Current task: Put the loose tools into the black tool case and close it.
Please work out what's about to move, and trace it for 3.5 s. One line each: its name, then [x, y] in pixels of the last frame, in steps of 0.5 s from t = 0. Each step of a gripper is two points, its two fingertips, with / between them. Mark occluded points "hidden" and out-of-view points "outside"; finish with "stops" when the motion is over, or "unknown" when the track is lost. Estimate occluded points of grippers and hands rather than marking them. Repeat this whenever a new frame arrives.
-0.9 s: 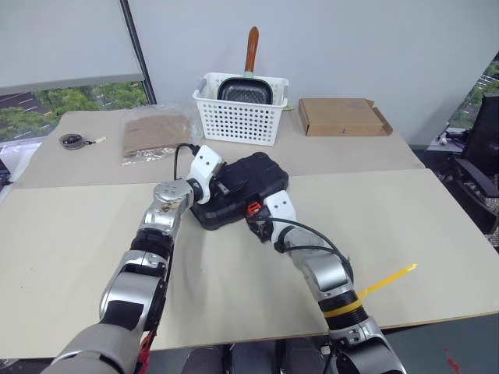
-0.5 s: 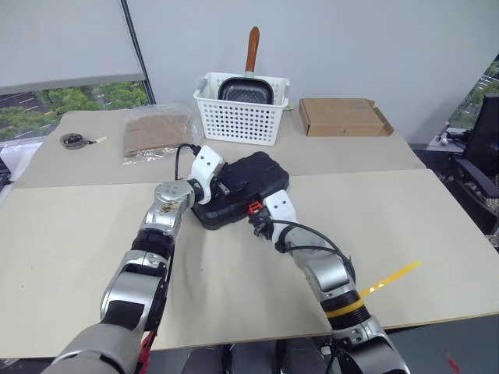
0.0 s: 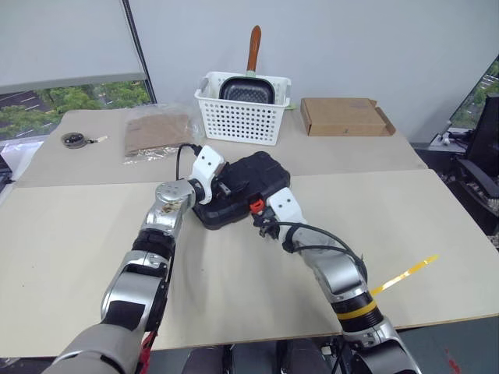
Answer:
left gripper: [249, 181]/[231, 165] [250, 181]/[232, 165] [253, 182]/[234, 166] [254, 182]/[235, 166] [254, 184]/[236, 167] [257, 184]/[239, 167] [257, 184]/[239, 167] [225, 196]/[202, 176]
right gripper: [253, 213]/[260, 208] [254, 213]/[260, 207] [253, 215]/[261, 208] [259, 214]/[264, 209] [256, 222]/[262, 206] [264, 233]/[266, 217] [261, 225]/[265, 210] [298, 221]/[313, 208]

